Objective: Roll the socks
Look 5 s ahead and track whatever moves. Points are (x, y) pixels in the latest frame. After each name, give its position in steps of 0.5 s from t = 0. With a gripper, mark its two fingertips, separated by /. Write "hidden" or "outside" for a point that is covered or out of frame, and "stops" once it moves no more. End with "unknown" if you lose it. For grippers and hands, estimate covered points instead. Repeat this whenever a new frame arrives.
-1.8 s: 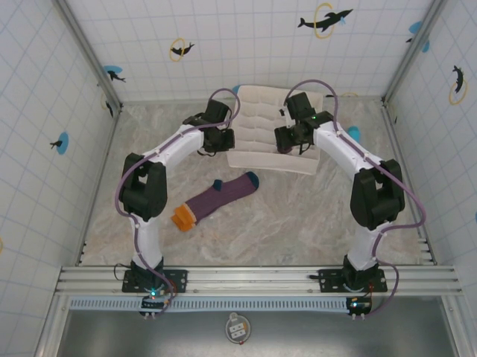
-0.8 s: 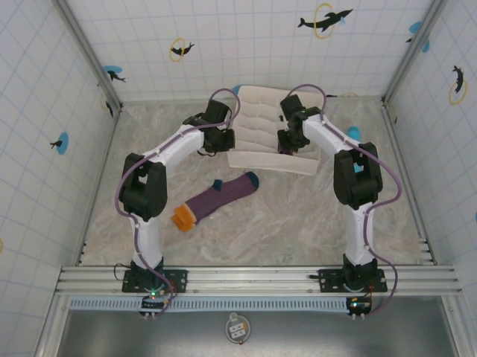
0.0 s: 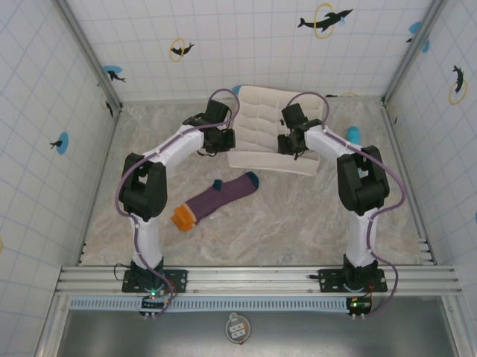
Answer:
purple sock with orange cuff: (215, 199) (215, 199) (215, 199) (215, 199) (215, 199) (215, 199) (227, 199) (247, 198) (259, 198) (262, 199) (264, 200)
robot's left gripper: (229, 147)/(230, 146) (232, 142)/(233, 142) (233, 139)/(233, 139) (219, 144)/(241, 139) (202, 156)/(226, 151) (183, 200)/(206, 196) (178, 215)/(199, 211) (195, 221)/(214, 215) (208, 212)/(228, 205) (216, 204)/(229, 200) (221, 208)/(227, 206)
robot's right gripper: (285, 148)/(289, 148) (283, 134)/(300, 133) (284, 122)/(300, 121) (279, 140)/(297, 138) (268, 182)/(286, 179) (255, 192)/(268, 191) (249, 185)/(257, 185) (276, 183)/(277, 183) (301, 188)/(306, 189) (293, 190)/(309, 191) (287, 207)/(304, 207)

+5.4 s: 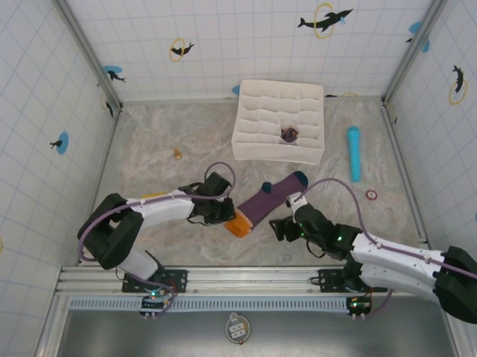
purple sock with orange cuff: (267, 202) (267, 202) (267, 201) (269, 200) (273, 197) (280, 192) (285, 189) stops
robot's left gripper: (229, 217)/(234, 216) (220, 210)/(241, 205) (205, 204)/(225, 196) (201, 208)/(221, 200) (201, 212)/(221, 204) (207, 210)/(225, 202) (218, 210)/(234, 203) (231, 213)/(244, 209) (244, 209)/(251, 207) (250, 207)/(256, 206) (255, 204)/(257, 203)
robot's right gripper: (271, 221)/(292, 213) (260, 241)/(277, 220) (240, 245)/(252, 222) (234, 236)/(246, 217) (241, 226)/(241, 226) (250, 219)/(250, 218) (260, 210)/(261, 210) stops

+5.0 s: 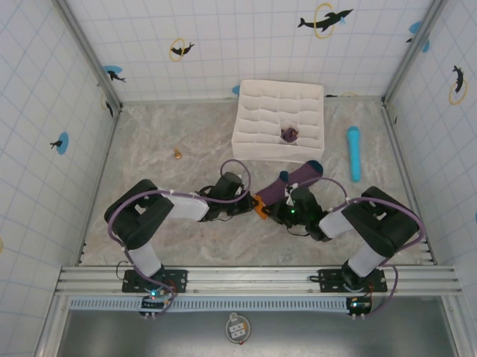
purple sock with orange cuff: (287, 188) (285, 188) (279, 192) (277, 194) (276, 196) (276, 195) (280, 194) (283, 193) stops
robot's left gripper: (255, 204)/(257, 203) (251, 204)/(252, 203) (244, 207)/(245, 206) (242, 211)/(243, 210) (241, 213)/(242, 213) (238, 212)/(244, 210) (229, 204)/(245, 198) (229, 204)/(243, 199) (240, 210)/(250, 206) (248, 208)/(257, 205) (252, 209)/(259, 207)
robot's right gripper: (263, 209)/(264, 210) (260, 204)/(269, 207) (254, 221)/(270, 211) (242, 226)/(253, 212) (243, 222)/(251, 212) (249, 217)/(249, 216) (254, 217)/(255, 216) (261, 216)/(261, 216) (263, 214)/(264, 214) stops

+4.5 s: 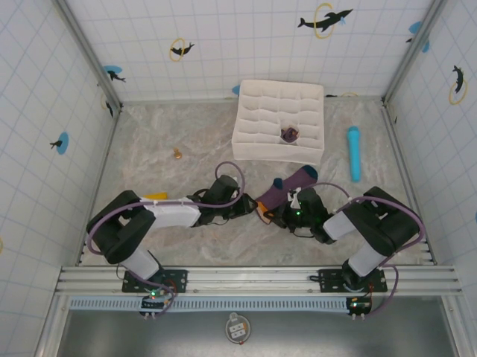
robot's left gripper: (248, 208)/(257, 205) (252, 209)/(259, 207) (257, 205)/(258, 205) (251, 205)/(252, 204) (248, 208)/(249, 208) (247, 210)/(248, 209) (247, 210)/(247, 210) (238, 213)/(252, 208) (233, 206)/(249, 200) (228, 212)/(242, 207) (238, 210)/(249, 205)
robot's right gripper: (265, 214)/(266, 214) (265, 213)/(265, 214) (265, 211)/(267, 214) (264, 205)/(276, 207) (256, 227)/(272, 215) (249, 222)/(262, 209) (255, 219)/(259, 215) (258, 219)/(259, 218) (260, 218)/(262, 217) (263, 216)/(264, 216) (266, 216)/(267, 217)

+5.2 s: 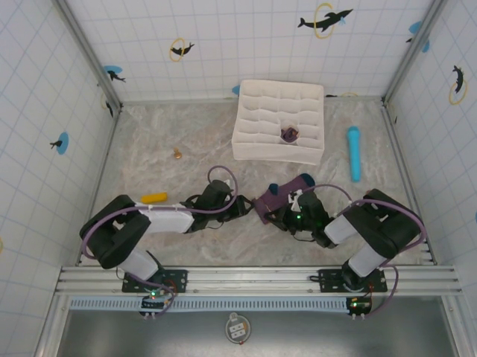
robot's left gripper: (242, 209)/(253, 205) (250, 208)/(260, 204) (256, 205)/(257, 205) (254, 207)/(255, 207) (250, 211)/(251, 210) (249, 213)/(250, 213) (247, 213)/(249, 212) (237, 212)/(253, 204) (235, 208)/(249, 200) (242, 210)/(254, 205) (248, 211)/(257, 208)
robot's right gripper: (265, 216)/(266, 217) (263, 216)/(264, 217) (262, 216)/(263, 217) (257, 209)/(271, 211) (255, 224)/(273, 212) (247, 230)/(260, 215) (252, 221)/(253, 219) (250, 222)/(251, 221) (260, 218)/(262, 217) stops

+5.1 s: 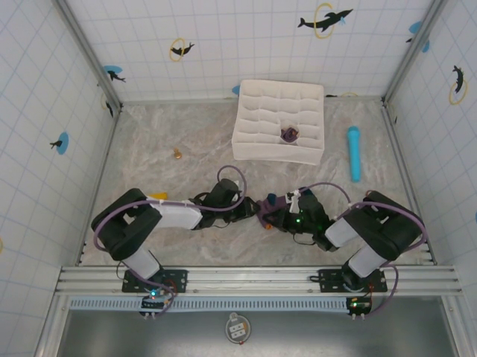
robot's left gripper: (250, 212)/(259, 208) (258, 208)/(258, 208) (256, 207)/(256, 207) (251, 208)/(251, 208) (250, 209)/(250, 209) (249, 209)/(250, 209) (247, 209)/(251, 207) (239, 207)/(253, 199) (247, 206)/(259, 200) (254, 213)/(264, 208) (263, 210)/(268, 207)
robot's right gripper: (264, 217)/(265, 218) (265, 217)/(265, 217) (265, 211)/(277, 213) (263, 220)/(283, 210) (254, 231)/(269, 213) (255, 224)/(266, 210) (260, 217)/(262, 216) (270, 218)/(271, 217) stops

